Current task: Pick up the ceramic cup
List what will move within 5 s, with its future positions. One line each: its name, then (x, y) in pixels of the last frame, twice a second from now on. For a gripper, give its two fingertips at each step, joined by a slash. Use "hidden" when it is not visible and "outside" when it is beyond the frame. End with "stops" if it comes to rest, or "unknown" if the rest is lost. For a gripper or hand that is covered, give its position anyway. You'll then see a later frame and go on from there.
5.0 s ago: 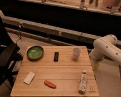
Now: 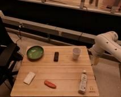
robot's right gripper: (93, 65)/(90, 52) (93, 64)/(89, 52) (93, 64)/(89, 51) (93, 63)/(89, 50) (92, 62)/(88, 50) (92, 62)/(87, 50) (92, 61)/(87, 49) (91, 61)/(86, 49) (91, 61)/(86, 49) (90, 60)/(85, 48) (90, 60)/(84, 48)

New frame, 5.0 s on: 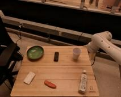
robot's right gripper: (90, 60)/(84, 48) (89, 60)/(83, 49) (88, 60)/(82, 49) (87, 60)/(81, 49) (87, 60)/(80, 49) (86, 60)/(80, 50) (86, 61)/(79, 50) (86, 61)/(79, 51) (86, 61)/(78, 51) stops

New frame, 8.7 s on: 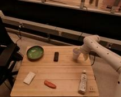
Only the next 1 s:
robot's right gripper: (84, 61)/(76, 52) (83, 60)/(77, 53) (81, 58)/(78, 54)

